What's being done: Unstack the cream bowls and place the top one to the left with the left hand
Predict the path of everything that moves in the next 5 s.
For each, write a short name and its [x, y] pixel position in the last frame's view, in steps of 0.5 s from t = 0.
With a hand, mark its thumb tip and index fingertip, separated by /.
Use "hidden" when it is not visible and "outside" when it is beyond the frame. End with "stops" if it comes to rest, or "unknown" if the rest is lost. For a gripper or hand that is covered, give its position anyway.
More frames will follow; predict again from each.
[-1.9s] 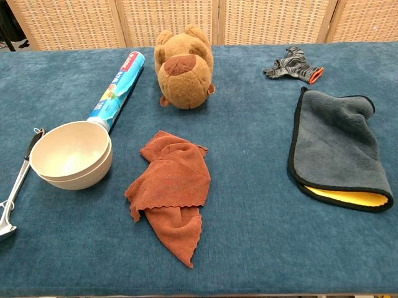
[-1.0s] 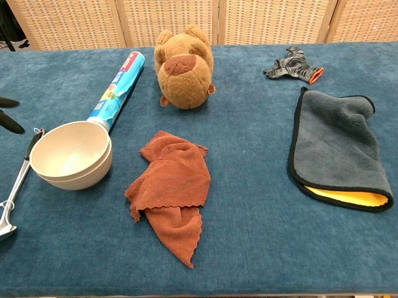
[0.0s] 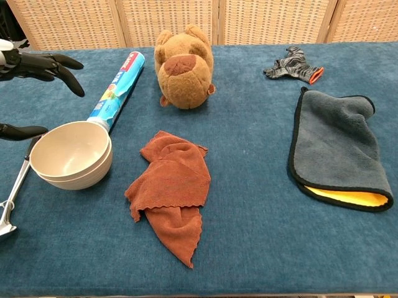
cream bowl: [70, 153] [70, 153] [70, 153] [70, 153] [70, 153] [70, 153] [70, 153] [71, 152] [72, 152] [75, 151] [75, 142]
left robot hand: [47, 130]/[83, 96] [50, 165]/[90, 126] [35, 171]/[73, 135] [33, 177]/[68, 145] [34, 185]/[66, 154] [38, 187]/[68, 158] [39, 186]/[68, 159] [41, 180]/[66, 160] [43, 174]/[54, 168] [43, 169]/[48, 166] [39, 152]/[44, 150]

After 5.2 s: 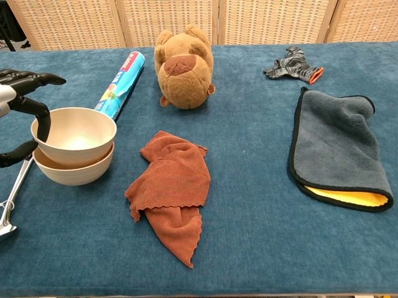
cream bowl: [74, 136] [62, 113] [32, 98] [0, 104] [0, 123] [0, 161] [0, 178] [0, 189] hidden hidden hidden
cream bowl: [74, 155] [69, 160] stops
left robot hand: [36, 143]/[42, 141] [23, 120]/[29, 118] outside outside outside outside outside outside outside outside outside

